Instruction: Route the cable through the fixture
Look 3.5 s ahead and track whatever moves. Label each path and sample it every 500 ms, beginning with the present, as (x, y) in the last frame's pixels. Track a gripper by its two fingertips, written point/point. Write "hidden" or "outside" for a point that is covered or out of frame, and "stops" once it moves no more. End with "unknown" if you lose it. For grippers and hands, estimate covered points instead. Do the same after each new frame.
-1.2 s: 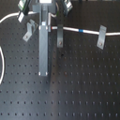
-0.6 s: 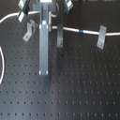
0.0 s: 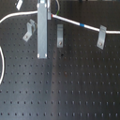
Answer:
white cable with colored tape marks: (53, 16) (54, 20) (54, 25) (54, 29) (54, 32) (55, 32) (56, 32) (55, 32)
robot gripper: (46, 18)/(46, 14) (48, 22)/(48, 18) (48, 27)/(48, 24) (48, 31)/(48, 28) (49, 35)/(49, 32) (51, 36)/(51, 33) (52, 36)/(52, 33) (50, 36)/(50, 33)

